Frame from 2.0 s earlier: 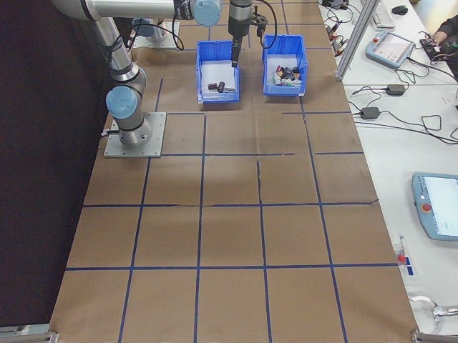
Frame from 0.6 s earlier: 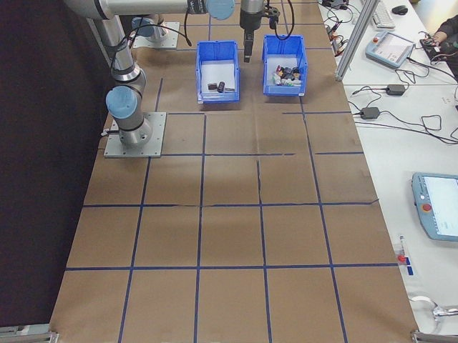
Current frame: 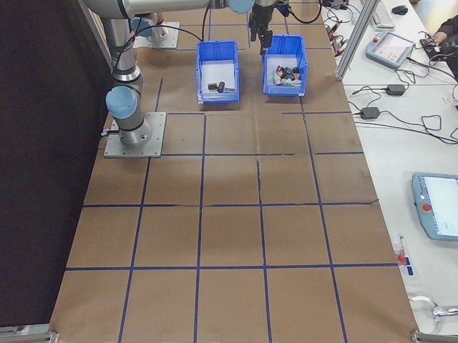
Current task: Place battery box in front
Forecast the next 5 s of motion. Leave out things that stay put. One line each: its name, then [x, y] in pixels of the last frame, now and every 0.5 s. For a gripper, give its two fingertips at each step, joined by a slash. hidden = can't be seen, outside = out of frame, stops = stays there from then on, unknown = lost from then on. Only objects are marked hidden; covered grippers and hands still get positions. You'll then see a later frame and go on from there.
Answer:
blue bin with batteries: [218, 72] [218, 72] [218, 72] [218, 72] [218, 72] [218, 72] [218, 72] [218, 72] [222, 67] [228, 61] [240, 54]
blue bin with colorful buttons: [284, 66] [284, 66] [284, 66] [284, 66] [284, 66] [284, 66] [284, 66] [288, 61] [296, 69] [304, 79] [298, 91]
right gripper: [263, 54]/[253, 41] [271, 46]/[252, 39] [274, 44]/[253, 40] [275, 43]/[255, 41] [276, 43]/[256, 43] [276, 48]/[259, 48] [276, 52]/[263, 52] [274, 52]/[270, 52] [280, 58]/[276, 58] [286, 65]/[283, 65] [279, 75]/[275, 75]
left gripper: outside outside outside outside [195, 55]/[214, 56] [191, 58]/[210, 59] [188, 61]/[206, 62] [192, 63]/[204, 64] [198, 57]/[207, 57] [205, 49]/[211, 49] [219, 41]/[223, 41]

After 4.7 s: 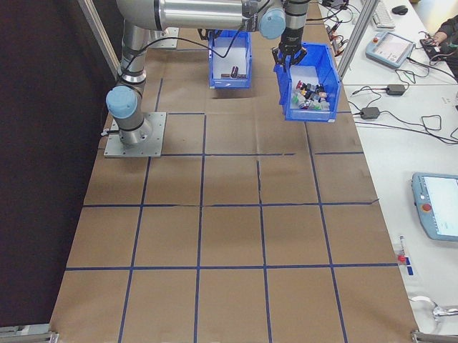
blue bin with batteries: [230, 58] [248, 52] [265, 46] [281, 48] [290, 59] [289, 68] stops
blue bin with colorful buttons: [308, 84] [291, 96] [274, 109] [264, 116] [262, 117] [262, 120] [255, 118] [246, 117] [238, 108] [229, 96] [223, 84]
right gripper: [289, 68]/[286, 68] [272, 80]/[268, 80] [255, 92]/[250, 92] [243, 100]/[239, 100] [240, 102]/[237, 102] [240, 105]/[236, 105] [233, 104]/[229, 104] [226, 103]/[222, 103] [218, 95]/[214, 95] [210, 82]/[206, 82] [203, 71]/[200, 71]
left gripper: [208, 45]/[213, 45] [227, 38]/[231, 38] [245, 32]/[249, 32] [260, 35]/[263, 35] [266, 48]/[272, 48] [264, 54]/[275, 54] [256, 37]/[270, 37] [247, 16]/[264, 18] outside outside outside

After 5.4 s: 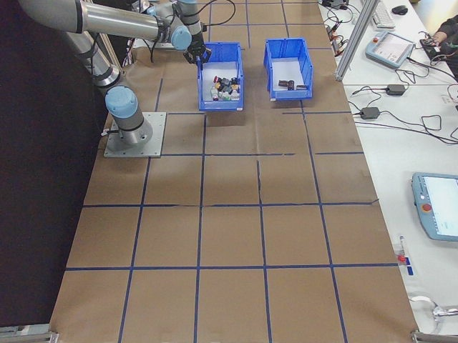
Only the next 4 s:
right gripper: [201, 66]/[198, 66] [202, 66]/[199, 66] [208, 63]/[200, 63] [218, 57]/[201, 58] [231, 62]/[213, 58] [245, 73]/[231, 62] [244, 72]/[235, 62] [243, 72]/[239, 63] [242, 71]/[242, 63]

